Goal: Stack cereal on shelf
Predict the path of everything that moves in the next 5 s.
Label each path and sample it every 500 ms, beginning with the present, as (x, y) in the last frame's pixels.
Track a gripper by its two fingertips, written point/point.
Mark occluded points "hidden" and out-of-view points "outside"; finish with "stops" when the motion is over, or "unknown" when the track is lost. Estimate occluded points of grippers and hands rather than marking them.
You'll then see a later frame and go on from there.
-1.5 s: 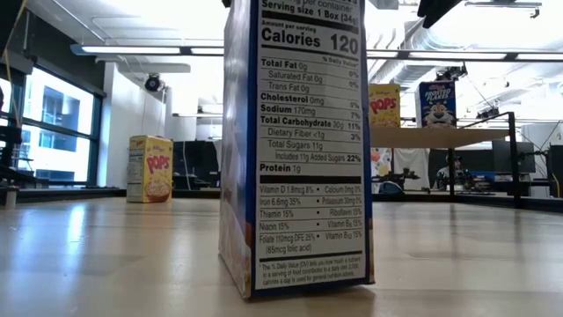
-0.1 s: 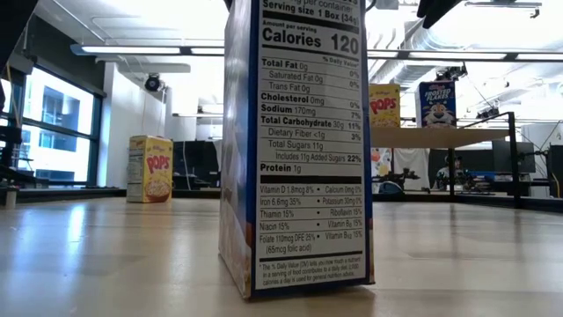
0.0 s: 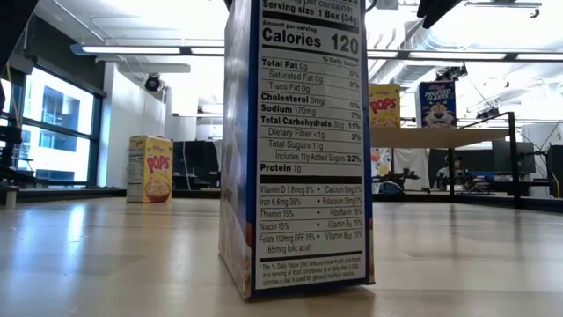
blue Frosted Flakes box: hidden hidden hidden hidden hidden hidden (389, 33) (404, 17) (407, 13) stops
robot's left gripper: (298, 140)/(314, 134) (300, 139)/(311, 134) (315, 107)/(322, 100) (335, 67)/(341, 57) (340, 50)/(346, 41) (346, 42)/(354, 32) (370, 16)/(379, 4) outside outside outside outside
robot's right gripper: (420, 18)/(425, 29) (420, 18)/(425, 29) (420, 17)/(426, 28) (418, 16)/(425, 28) (419, 8)/(421, 24) outside/(394, 1) outside outside outside outside outside

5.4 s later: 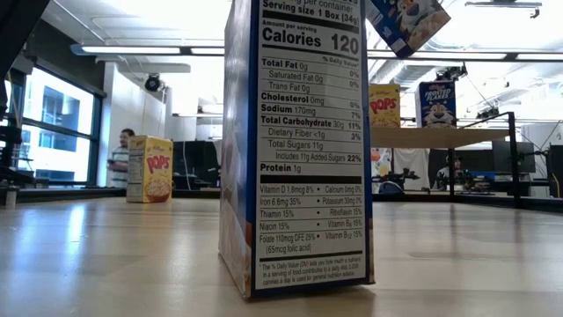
blue Frosted Flakes box: (406, 13) (402, 13) (425, 10) (442, 10) (446, 33) (451, 56) (454, 75) (452, 82) (450, 89) stops
robot's left gripper: outside outside outside outside outside (306, 10)/outside (289, 28)/(296, 18) stops
robot's right gripper: outside outside outside outside outside/(455, 8) (457, 38)/(457, 44) (453, 51)/(458, 55) (447, 58)/(455, 61) (440, 69)/(449, 71) stops

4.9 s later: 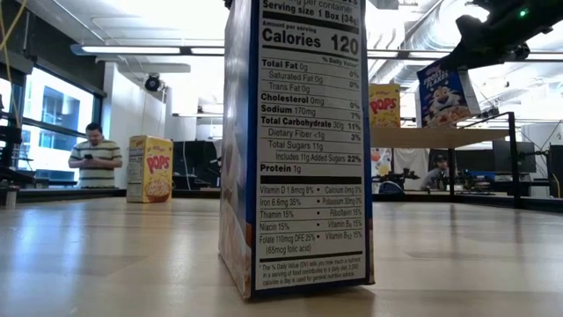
blue Frosted Flakes box: (449, 92) (457, 95) (461, 96) (458, 96) (459, 96) (457, 96) (451, 96) stops
robot's right gripper: (440, 69)/(450, 71) (441, 71)/(454, 72) (444, 72)/(458, 72) (439, 69)/(453, 70) (441, 70)/(456, 71) (430, 77)/(445, 77) (426, 80)/(440, 79) (423, 70)/(438, 69) (419, 55)/(434, 56) (414, 17)/(425, 24) (413, 24)/(421, 40)

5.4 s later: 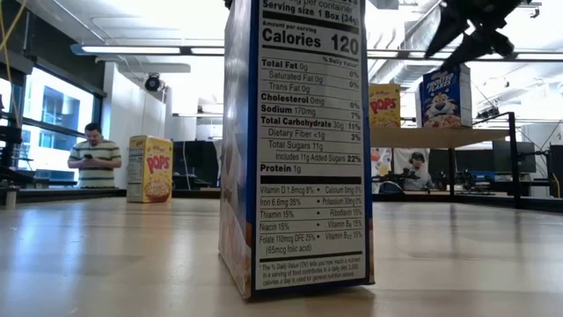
robot's right gripper: (424, 60)/(437, 71) (437, 73)/(453, 79) (444, 81)/(463, 84) (445, 84)/(463, 87) (449, 88)/(468, 92) (446, 101)/(465, 101) (445, 104)/(464, 103) (435, 102)/(454, 104) (433, 105)/(452, 105) (430, 111)/(450, 110) (434, 113)/(454, 111)

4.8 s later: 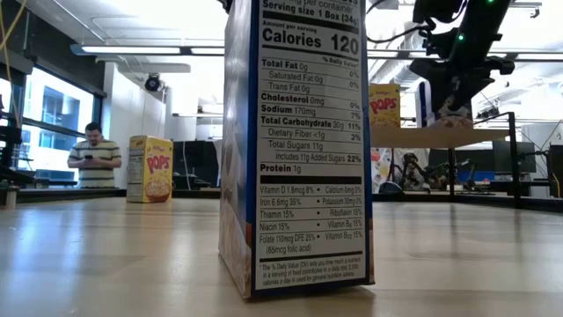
robot's left gripper: (287, 33)/(292, 26) (287, 33)/(292, 26) (287, 33)/(291, 27) (280, 31)/(288, 27) (253, 10)/(262, 2) (229, 16)/(241, 7) (194, 29)/(213, 19) (177, 68)/(197, 64) (151, 102)/(170, 104) (140, 131)/(160, 132) (146, 146)/(167, 145)
robot's right gripper: (434, 112)/(453, 110) (432, 112)/(451, 111) (432, 114)/(451, 113) (430, 105)/(448, 106) (428, 98)/(445, 99) (432, 93)/(448, 94) (433, 93)/(448, 93) (431, 92)/(446, 94) (431, 93)/(445, 95) (429, 92)/(443, 94) (426, 91)/(441, 94)

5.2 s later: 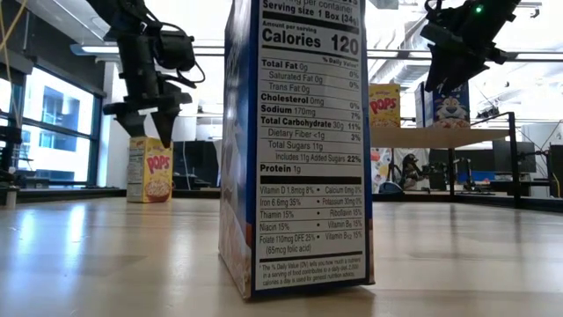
yellow Corn Pops box: (150, 169) (150, 169) (150, 169) (155, 165) (172, 147) (208, 106) (238, 68) (251, 54) hidden hidden hidden
robot's left gripper: (143, 147)/(164, 146) (141, 147)/(155, 147) (143, 147)/(153, 147) (146, 146)/(156, 145) (161, 129)/(169, 126) (195, 89)/(201, 82) (225, 51)/(231, 40) (235, 39)/(239, 26) (247, 53)/(249, 42) (254, 80)/(256, 71) (263, 100)/(265, 94)
robot's right gripper: (426, 91)/(441, 94) (426, 91)/(441, 94) (426, 91)/(440, 95) (424, 91)/(441, 96) (416, 85)/(433, 95) (380, 25)/(384, 49) outside outside outside outside/(313, 18) (301, 48)/(298, 67)

